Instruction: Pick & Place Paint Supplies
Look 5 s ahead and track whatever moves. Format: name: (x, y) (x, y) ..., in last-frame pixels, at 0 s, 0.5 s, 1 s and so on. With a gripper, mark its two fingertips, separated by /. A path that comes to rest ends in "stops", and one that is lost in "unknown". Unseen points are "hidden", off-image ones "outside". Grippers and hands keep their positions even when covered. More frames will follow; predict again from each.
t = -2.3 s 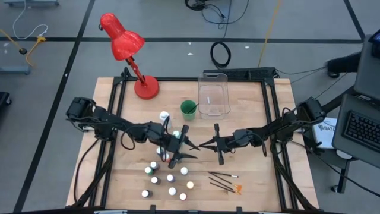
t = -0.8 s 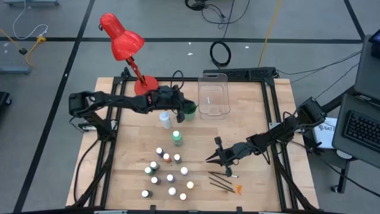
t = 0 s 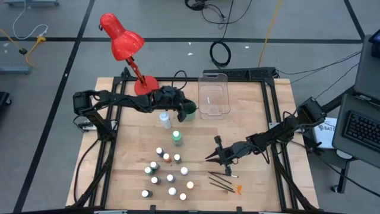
robot's left gripper: (191, 101)/(193, 107) (189, 97)/(191, 106) (155, 104)/(155, 114) (156, 129)/(156, 130) (158, 124)/(158, 124) stops
robot's right gripper: (205, 160)/(205, 159) (205, 160)/(205, 159) (205, 160)/(205, 159) (206, 160)/(205, 159) (206, 152)/(206, 151) (206, 148)/(206, 147) stops

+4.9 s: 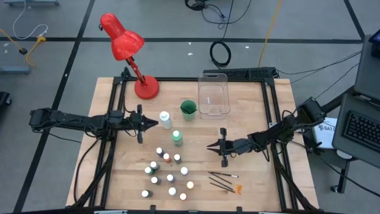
robot's right gripper: (206, 148)/(206, 147) (203, 146)/(203, 145) (203, 146)/(203, 145) (203, 146)/(203, 145) (203, 146)/(203, 145) (203, 146)/(203, 145) (201, 149)/(201, 148) (211, 165)/(211, 163) (234, 181)/(235, 180) (239, 182)/(241, 178) (236, 180)/(237, 175)

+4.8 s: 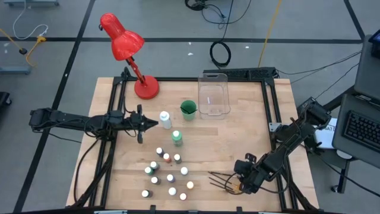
paintbrush with silver ferrule: (224, 174) (224, 174) (226, 172) (225, 164) (225, 157) (225, 150) (226, 148) (226, 148) (225, 148) (225, 148) (216, 145)
robot's right gripper: (238, 180)/(239, 175) (237, 180)/(238, 175) (240, 173)/(240, 172) (233, 172)/(233, 172) (226, 164)/(226, 164) (231, 156)/(233, 152) (237, 153)/(240, 147) (237, 151)/(238, 146) (234, 152)/(235, 148) (236, 153)/(237, 153) (227, 150)/(227, 150)

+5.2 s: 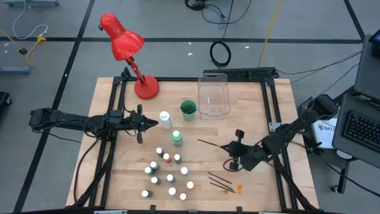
paintbrush with silver ferrule: (212, 144) (202, 146) (193, 147) (192, 144) (188, 144) (180, 132) (170, 110) (181, 107) hidden hidden hidden
robot's left gripper: (159, 122)/(159, 123) (159, 132)/(158, 133) (176, 135)/(174, 144) (185, 146)/(180, 157) (186, 150)/(184, 155) (187, 136)/(187, 136) (179, 109)/(179, 110) (191, 103)/(191, 103) (195, 105)/(195, 105) (195, 105)/(196, 106) (188, 99)/(189, 105)
robot's right gripper: (221, 147)/(221, 147) (202, 147)/(202, 147) (195, 146)/(195, 146) (195, 141)/(195, 141) (195, 142)/(195, 142) (196, 144)/(196, 144) (206, 145)/(206, 145) (209, 142)/(209, 141) stops

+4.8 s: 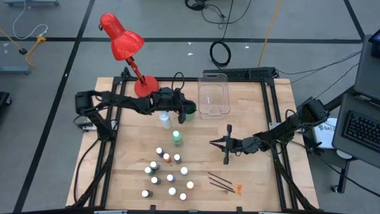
robot's left gripper: (194, 103)/(195, 107) (165, 113)/(164, 117) (157, 123)/(157, 123) (157, 121)/(157, 122) (157, 119)/(157, 119) stops
robot's right gripper: (209, 142)/(209, 141) (209, 142)/(209, 142) (208, 142)/(208, 141) (208, 141)/(208, 141) (208, 141)/(209, 141) (211, 154)/(211, 154) (236, 181)/(236, 181) (240, 188)/(242, 184) (238, 191)/(240, 186) (237, 186)/(238, 181) (242, 178)/(243, 176)

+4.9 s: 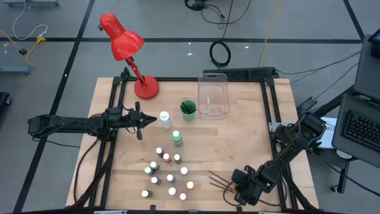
orange fan paintbrush: (225, 180) (225, 172) (225, 163) (223, 155) (218, 146) (212, 138) (205, 132) (198, 129) (185, 144) (169, 171) (152, 197)
robot's left gripper: (157, 118)/(157, 119) (157, 118)/(157, 119) (157, 118)/(157, 119) (157, 118)/(157, 119) (157, 118)/(157, 119) (155, 125)/(155, 126) (166, 133)/(165, 136) (188, 130)/(185, 144) (189, 128)/(186, 141) (190, 130)/(188, 136) (190, 133)/(190, 133)
robot's right gripper: (241, 179)/(242, 177) (243, 175)/(243, 175) (240, 172)/(240, 172) (231, 163)/(231, 163) (227, 160)/(227, 160) (220, 142)/(220, 142) (210, 122)/(210, 122) (207, 129)/(207, 129) (206, 132)/(206, 132) (206, 135)/(206, 135) (207, 141)/(207, 141)

